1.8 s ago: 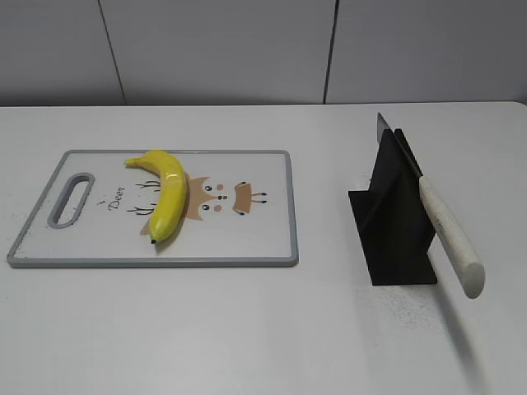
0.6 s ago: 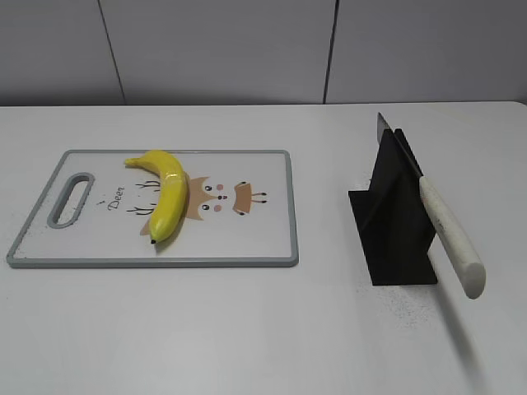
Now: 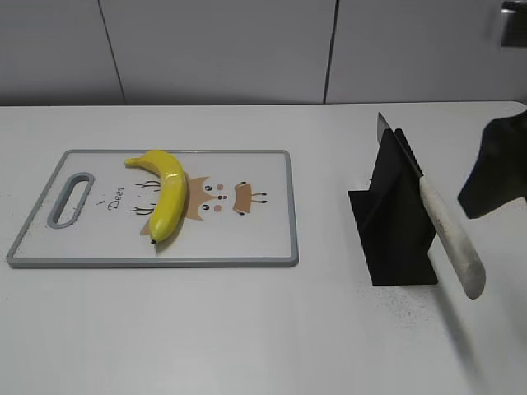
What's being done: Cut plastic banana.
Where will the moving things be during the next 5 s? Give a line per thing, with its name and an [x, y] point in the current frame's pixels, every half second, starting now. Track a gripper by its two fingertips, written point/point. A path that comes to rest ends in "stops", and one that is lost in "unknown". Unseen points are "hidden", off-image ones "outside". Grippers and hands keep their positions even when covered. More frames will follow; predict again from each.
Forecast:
kitchen knife with white handle: [431, 206] [431, 206] [431, 206] [434, 207] [441, 202] [455, 168] [444, 104] [399, 42] [341, 24] [278, 62] [240, 81]
robot's left gripper: outside outside outside outside outside outside outside outside outside outside/[7, 34] [84, 56]/[79, 99]
robot's right gripper: [481, 206]/outside [422, 236]/[474, 230] [433, 246]/[460, 244] [443, 250]/[459, 249] [453, 237]/[469, 237] [464, 218]/[482, 218] [469, 123]/[487, 123] [429, 59]/[443, 55] [377, 52]/[387, 45] [336, 95]/[338, 86] [294, 101]/[292, 91]

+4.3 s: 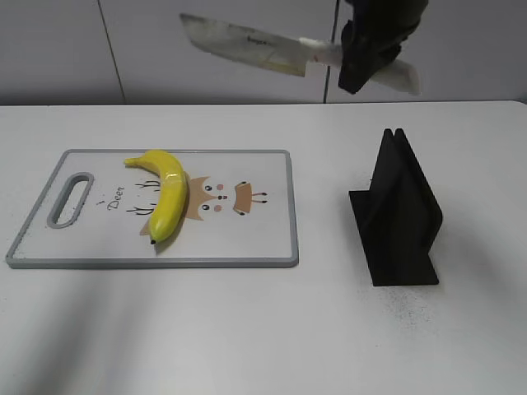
kitchen knife with white handle: [292, 55] [253, 74] [215, 93] [184, 108] [187, 117] [199, 160] [203, 167] [202, 147] [191, 119] [212, 82] [253, 48]
robot's left gripper: outside [64, 37]/[62, 83] [103, 73]/[99, 113] [111, 104]/[109, 119] [117, 128]/[117, 129] [141, 183]/[141, 184] [146, 182]/[146, 183] [139, 166]/[138, 167] [148, 108]/[151, 134] [113, 34]/[133, 67] outside/[41, 77]
robot's right gripper: [354, 87]/[360, 79] [308, 92]/[307, 82] [280, 109]/[278, 100] [268, 124]/[268, 115] [268, 123]/[267, 114] [272, 179]/[271, 172] [276, 185]/[275, 177] [273, 156]/[272, 148] [271, 128]/[270, 119] [277, 127]/[276, 118] [306, 71]/[313, 64]

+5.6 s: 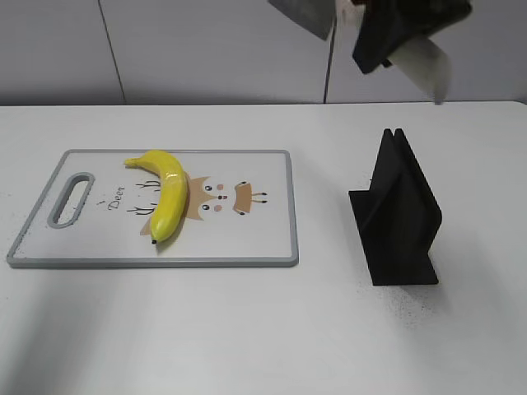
kitchen knife with white handle: [350, 23] [440, 112] [476, 152] [473, 171] [455, 187] [448, 186] [436, 196] [432, 197] [429, 200] stops
robot's right gripper: [371, 66]/[385, 63] [465, 168]/[483, 166] [507, 222]/[525, 223] [478, 218]/[497, 218] [462, 225]/[480, 224] [451, 218]/[468, 218] [438, 232]/[454, 231] [434, 233]/[449, 231] [404, 213]/[465, 208] [475, 146]/outside outside

